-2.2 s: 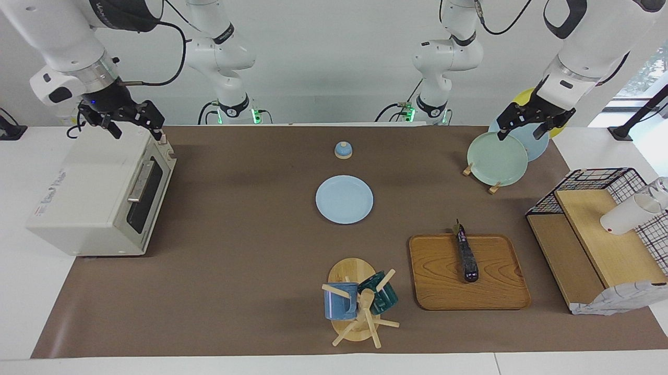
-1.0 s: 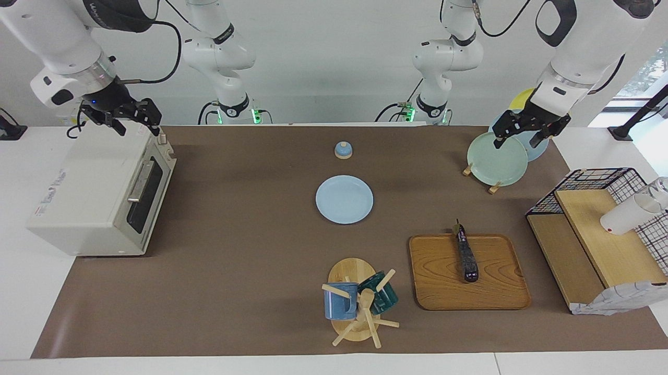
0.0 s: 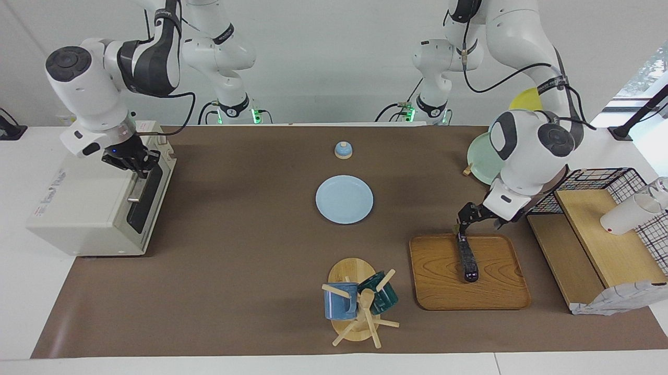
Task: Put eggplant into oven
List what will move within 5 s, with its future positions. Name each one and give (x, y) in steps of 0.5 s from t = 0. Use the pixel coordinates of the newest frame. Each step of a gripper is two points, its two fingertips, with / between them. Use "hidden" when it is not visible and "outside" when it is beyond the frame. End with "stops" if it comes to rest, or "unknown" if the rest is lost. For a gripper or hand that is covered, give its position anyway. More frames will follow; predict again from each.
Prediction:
dark purple eggplant: (466, 253) (466, 253) (466, 253) (466, 252) (454, 240) (401, 207) (347, 182) (342, 184) stops
oven door with glass window: (148, 195) (150, 197) (158, 202) (171, 207) (179, 210) stops
robot's left gripper: (457, 236)/(486, 236) (453, 247)/(482, 248) (452, 249)/(478, 250) (460, 252)/(469, 252) (442, 226)/(451, 226) (372, 194)/(381, 193) (337, 180)/(345, 179) (335, 182)/(345, 180) (347, 189)/(373, 186) (413, 206)/(441, 204) (464, 203)/(494, 203)
robot's right gripper: (143, 178)/(143, 178) (147, 180)/(148, 180) (181, 190)/(181, 190) (201, 201)/(201, 201) (212, 216)/(213, 216) (223, 210)/(227, 209) (220, 195)/(249, 190) (254, 188)/(284, 185) (289, 183)/(320, 181) (319, 182)/(349, 180) (356, 187)/(385, 186)

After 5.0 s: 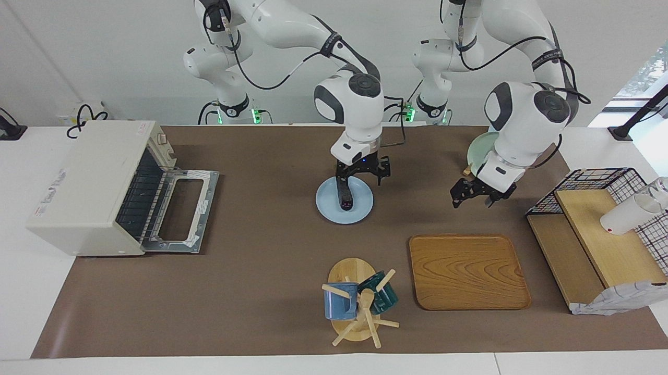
dark purple eggplant: (342, 189) (342, 189) (342, 189) (342, 189) (342, 189) (341, 190) (330, 191) (295, 186) (220, 187) (166, 196) (146, 198)
light blue plate: (344, 199) (344, 199) (344, 199) (344, 199) (344, 199) (343, 200) (334, 200) (302, 194) (231, 190) (177, 195) (158, 197)
robot's left gripper: (462, 204)/(492, 204) (483, 172)/(515, 171) (489, 144)/(522, 142) (490, 144)/(523, 143) (490, 144)/(524, 145) (494, 144)/(528, 144) (498, 145)/(532, 144) stops
robot's right gripper: (353, 186)/(382, 186) (388, 182)/(416, 180) (378, 194)/(400, 193) (371, 197)/(388, 197) (363, 205)/(378, 205) (371, 205)/(372, 205) (362, 199)/(363, 200) (324, 195)/(325, 195) (254, 187)/(255, 187) (207, 195)/(207, 195) (190, 195)/(191, 195)

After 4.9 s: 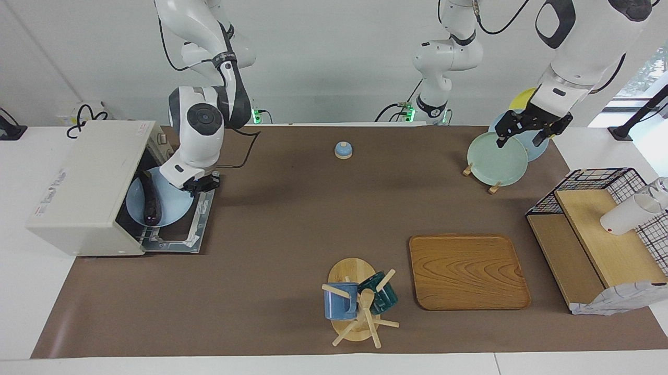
dark purple eggplant: (148, 198) (137, 200) (133, 202) (133, 202) (133, 202) (133, 202) (121, 201) hidden hidden hidden hidden
light blue plate: (160, 197) (150, 198) (146, 200) (146, 200) (146, 200) (146, 200) (134, 198) (123, 197) stops
oven door with glass window: (182, 210) (182, 210) (182, 210) (182, 210) (182, 210) (182, 210) (168, 206) (151, 197) stops
robot's right gripper: (192, 195)/(193, 195) (176, 197)/(177, 197) (167, 195)/(188, 196) (208, 198)/(220, 198) (217, 212)/(217, 212) (212, 213)/(212, 213) (194, 201)/(194, 201) (155, 186)/(155, 186) (141, 168)/(152, 167) (116, 139)/(155, 136) (130, 144)/(168, 141)

